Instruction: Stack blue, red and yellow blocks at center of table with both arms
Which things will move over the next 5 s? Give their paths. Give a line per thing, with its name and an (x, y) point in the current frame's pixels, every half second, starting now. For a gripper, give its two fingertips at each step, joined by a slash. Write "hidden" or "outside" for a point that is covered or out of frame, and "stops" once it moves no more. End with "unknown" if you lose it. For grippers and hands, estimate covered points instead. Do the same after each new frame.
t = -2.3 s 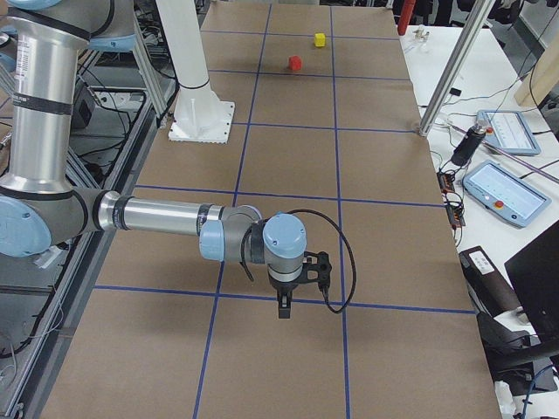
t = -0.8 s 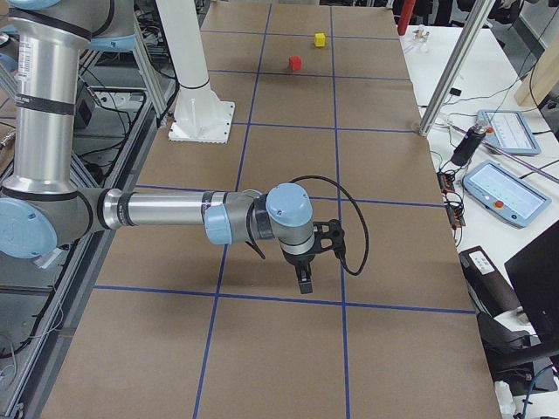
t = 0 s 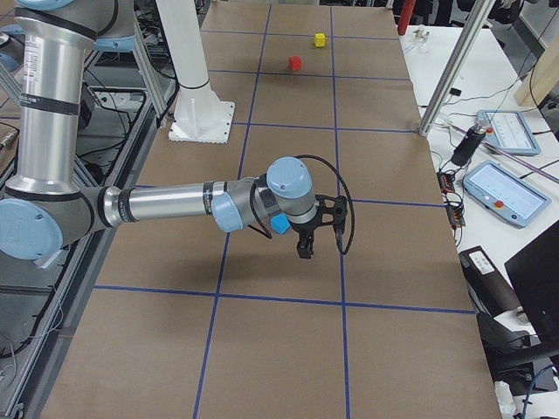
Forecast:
blue block: (280, 223) (280, 223) (280, 223) (280, 223) (280, 223) (280, 222) (287, 205) (302, 174) (312, 151) (318, 133) (322, 123)
robot's right gripper: (314, 222)/(310, 252) (308, 198)/(299, 222) (298, 201)/(285, 219) (291, 209)/(277, 224) (287, 216)/(272, 231) (285, 219)/(273, 231) (286, 208)/(279, 217) (301, 173)/(299, 183) (316, 138)/(316, 147) (322, 121)/(322, 129) (322, 120)/(322, 127)

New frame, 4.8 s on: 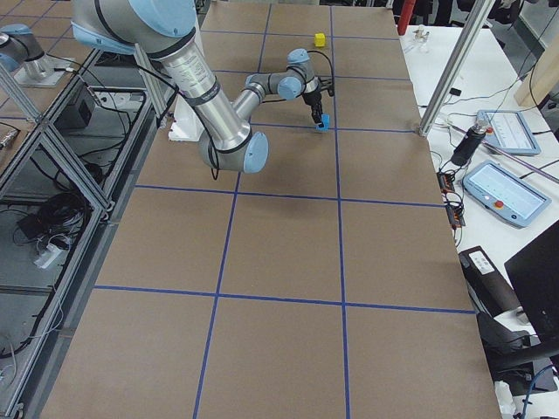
robot's left gripper: outside outside outside outside outside outside/(313, 6) (314, 24)/(303, 30) (304, 45)/(292, 51) (299, 59)/(287, 64) (298, 64)/(286, 69) (296, 67)/(288, 69)
robot's right gripper: (322, 120)/(322, 128) (322, 120)/(322, 127) (318, 117)/(318, 128) (327, 104)/(325, 117) (351, 105)/(352, 120) (366, 143)/(375, 162) (353, 200)/(367, 225) (321, 254)/(330, 284) (316, 261)/(323, 292) stops

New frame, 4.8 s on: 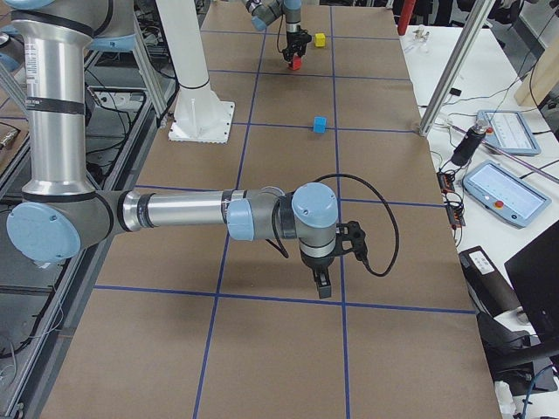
red block: (295, 63) (300, 65) (305, 68) (312, 88) (319, 108) (319, 111) (319, 114) stops
robot's left gripper: (297, 67)/(288, 70) (295, 65)/(288, 68) (305, 71)/(300, 75) (315, 94)/(312, 100) (321, 109)/(319, 116) (323, 114)/(321, 121) stops
robot's right gripper: (316, 261)/(323, 292) (315, 262)/(322, 293) (308, 269)/(313, 300) (304, 272)/(309, 304) stops

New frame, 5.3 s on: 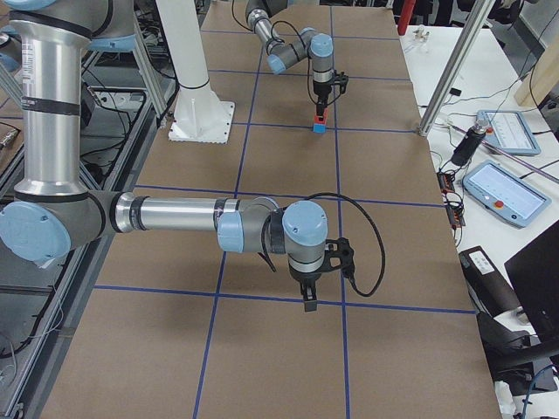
robot's left gripper: (323, 110)/(319, 123) (327, 83)/(321, 94) (336, 37)/(325, 45) (332, 27)/(319, 33) (329, 30)/(315, 33) (326, 32)/(312, 34) (326, 34)/(312, 36) (326, 37)/(312, 39) (323, 41)/(309, 43) (321, 44)/(313, 45) (328, 43)/(321, 45)

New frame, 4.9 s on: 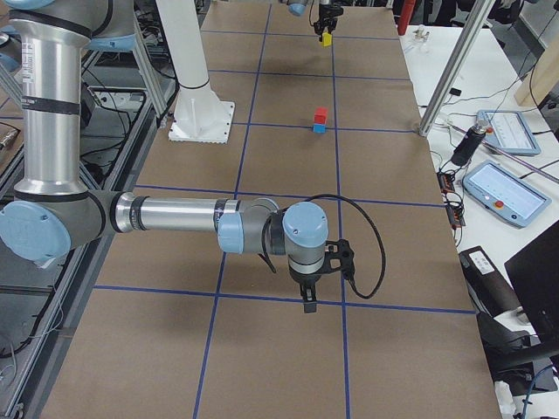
yellow block: (326, 39) (324, 56) (323, 72) (320, 88) (315, 100) (316, 105) (319, 105) stops
robot's left gripper: (326, 43)/(319, 45) (336, 56)/(332, 59) (331, 75)/(329, 80) (316, 92)/(314, 99) (312, 103)/(310, 110) (315, 107)/(314, 114) (319, 105)/(317, 112) stops

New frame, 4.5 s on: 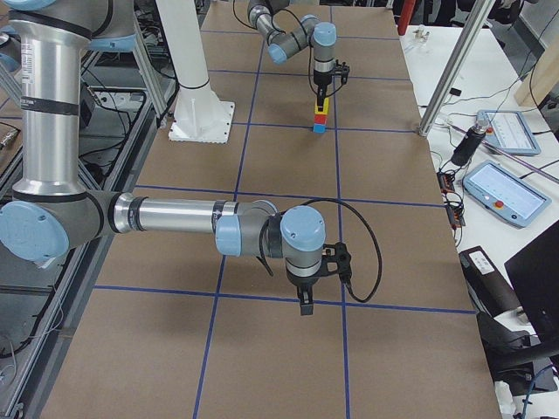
robot's left gripper: (320, 106)/(319, 113) (321, 103)/(318, 114) (326, 93)/(322, 104) (334, 53)/(327, 63) (336, 13)/(327, 20) outside/(311, 4) outside stops
robot's right gripper: (302, 275)/(306, 307) (302, 275)/(306, 307) (302, 275)/(306, 307) (301, 275)/(306, 308) (299, 277)/(303, 310) (295, 280)/(298, 312) stops

